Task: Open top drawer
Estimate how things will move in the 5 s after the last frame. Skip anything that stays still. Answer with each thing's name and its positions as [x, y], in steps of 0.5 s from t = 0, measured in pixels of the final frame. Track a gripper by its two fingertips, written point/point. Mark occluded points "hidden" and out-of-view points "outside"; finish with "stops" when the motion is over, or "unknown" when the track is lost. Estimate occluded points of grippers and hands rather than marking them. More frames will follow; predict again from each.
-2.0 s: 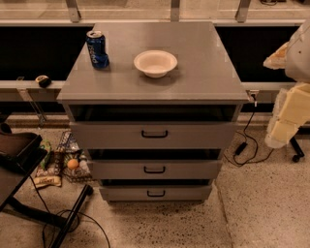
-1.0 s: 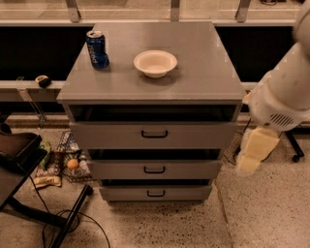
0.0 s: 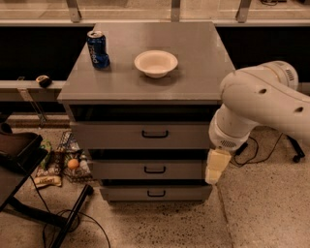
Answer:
gray drawer with black handle: [155, 127] [155, 127] [155, 127] [155, 127] [155, 129] [155, 133] [155, 136] stops
robot gripper with yellow fingers: [210, 182]/[214, 126] [204, 176]/[207, 124] [200, 170]/[202, 122] [197, 163]/[200, 119] [197, 158]/[198, 124] [197, 154]/[198, 135] [198, 150]/[198, 145] [197, 155]/[198, 141] [196, 159]/[198, 136] [197, 166]/[199, 135] [202, 178]/[203, 137]

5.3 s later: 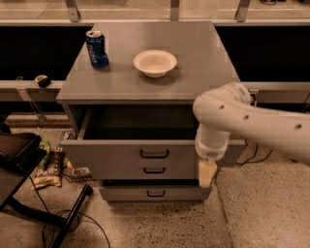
gray drawer with black handle: [155, 136] [155, 143] [155, 148] [155, 151] [155, 152] [155, 153] [155, 154] [154, 154] [154, 154] [154, 155] [154, 160]
robot gripper with yellow fingers: [204, 186]/[206, 139] [207, 177]/[208, 160] [210, 180]/[211, 174] [214, 187]/[214, 181] [216, 189]/[216, 183] [217, 191]/[217, 185] [217, 192]/[217, 186] [219, 198]/[218, 178] [223, 209]/[221, 170] [228, 218]/[226, 171] [236, 218]/[235, 195]

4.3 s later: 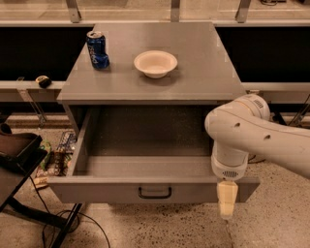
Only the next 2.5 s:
gray drawer with black handle: [154, 154] [154, 158] [154, 162] [154, 168] stops
robot gripper with yellow fingers: [226, 217]/[223, 163] [234, 218]/[232, 187] [242, 218]/[241, 210] [245, 224]/[243, 215] [245, 224]/[243, 217] [251, 225]/[249, 217]

